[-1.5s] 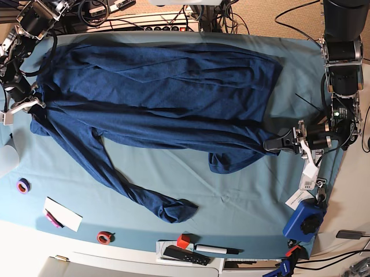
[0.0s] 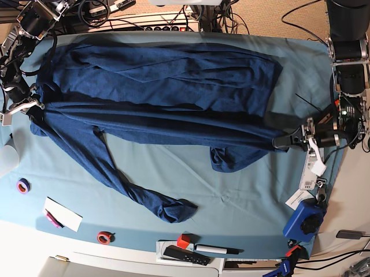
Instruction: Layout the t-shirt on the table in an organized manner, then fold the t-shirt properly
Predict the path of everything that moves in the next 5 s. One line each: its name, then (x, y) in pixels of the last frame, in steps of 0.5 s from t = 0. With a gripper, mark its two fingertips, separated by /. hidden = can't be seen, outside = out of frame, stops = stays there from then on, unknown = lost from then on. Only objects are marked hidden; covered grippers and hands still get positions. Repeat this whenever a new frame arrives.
robot's left gripper: (277, 150)/(277, 150) (278, 150)/(275, 151) (280, 156)/(276, 157) (282, 166)/(277, 167) (284, 172)/(279, 174) (291, 174)/(287, 176) (303, 182)/(299, 184) (303, 181)/(299, 184) (298, 181)/(294, 183) stops
robot's right gripper: (44, 119)/(44, 119) (46, 119)/(42, 118) (42, 126)/(36, 123) (30, 151)/(24, 149) (38, 164)/(30, 163) (51, 169)/(41, 168) (50, 168)/(41, 168) (53, 168)/(43, 168) (67, 169)/(57, 168) stops

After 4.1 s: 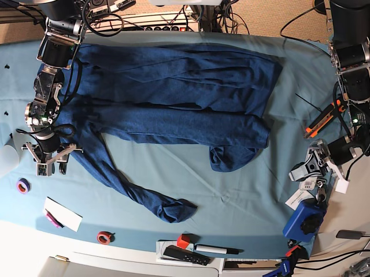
robot's right gripper: (67, 169)/(57, 168) (67, 169)/(57, 168) (67, 169)/(57, 168) (67, 168)/(57, 168) (67, 167)/(58, 166) (65, 165)/(56, 164) (70, 165)/(58, 164) (97, 182)/(83, 180) (111, 174)/(96, 176) (107, 174)/(107, 174) (104, 180)/(103, 180)

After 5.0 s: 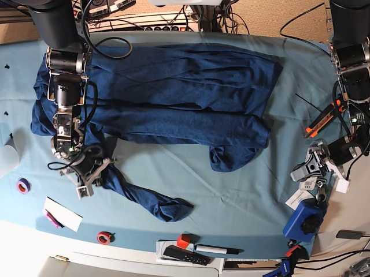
robot's left gripper: (300, 181)/(296, 183) (300, 181)/(296, 183) (300, 181)/(296, 183) (300, 181)/(296, 183) (300, 181)/(296, 183) (301, 181)/(296, 183) (301, 180)/(296, 182) (290, 180)/(286, 182) (274, 178)/(269, 180) stops
robot's right gripper: (104, 180)/(103, 180) (107, 176)/(106, 176) (112, 169)/(111, 169) (130, 143)/(128, 143) (135, 117)/(133, 117) (147, 120)/(138, 126) (153, 141)/(144, 146) (126, 170)/(115, 173) (142, 178)/(125, 178) (149, 184)/(133, 185) (143, 187)/(143, 187)

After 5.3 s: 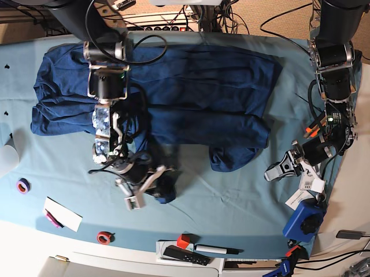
robot's left gripper: (275, 180)/(271, 182) (275, 184)/(271, 186) (278, 183)/(273, 186) (278, 183)/(273, 185) (292, 165)/(288, 167) (281, 121)/(275, 120) (277, 119)/(268, 115) (277, 113)/(268, 109) (269, 116)/(259, 111) (251, 112)/(241, 108) (244, 109)/(239, 107)
robot's right gripper: (163, 190)/(163, 190) (221, 150)/(221, 150) (257, 111)/(248, 125) (241, 137)/(229, 151) (162, 133)/(147, 141) (138, 121)/(124, 129) (138, 121)/(123, 128) stops

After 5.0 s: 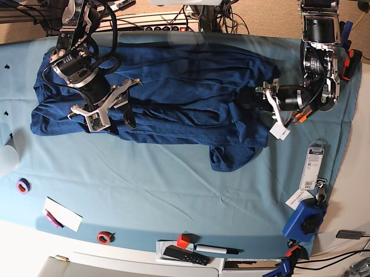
dark blue long-sleeved t-shirt: (156, 97) (146, 96) (133, 95) (123, 94) (114, 93) stops
robot's left gripper: (244, 109)/(239, 107) (237, 118)/(237, 117) (199, 118)/(199, 117) (137, 105)/(136, 104) (128, 95)/(121, 79) (134, 128)/(130, 120) (189, 122)/(189, 121) (167, 109)/(167, 109) (118, 126)/(118, 126) (155, 127)/(155, 127) (165, 118)/(165, 118)
robot's right gripper: (135, 121)/(121, 127) (105, 124)/(90, 127) (62, 117)/(47, 115) (46, 111)/(32, 108) (46, 111)/(32, 108) (46, 111)/(32, 109) (49, 113)/(35, 110) stops

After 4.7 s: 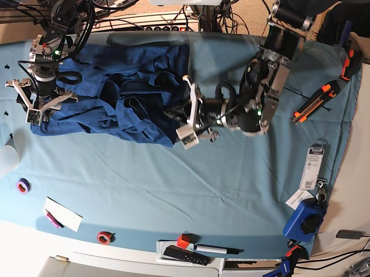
robot's left gripper: (166, 115)/(166, 115) (155, 109)/(155, 108) (131, 124)/(131, 124) (97, 148)/(97, 147) (175, 129)/(175, 129) (158, 116)/(158, 115) (135, 131)/(135, 131) (102, 117)/(102, 117) (154, 151)/(154, 150) (183, 136)/(183, 135) (188, 134)/(188, 134)
robot's right gripper: (49, 113)/(35, 110) (49, 113)/(35, 110) (49, 113)/(35, 110) (53, 114)/(39, 111) (68, 118)/(54, 118) (71, 119)/(56, 119) (71, 119)/(56, 119) (71, 119)/(57, 119) (71, 124)/(56, 124) (71, 126)/(56, 126) (67, 127)/(52, 127)

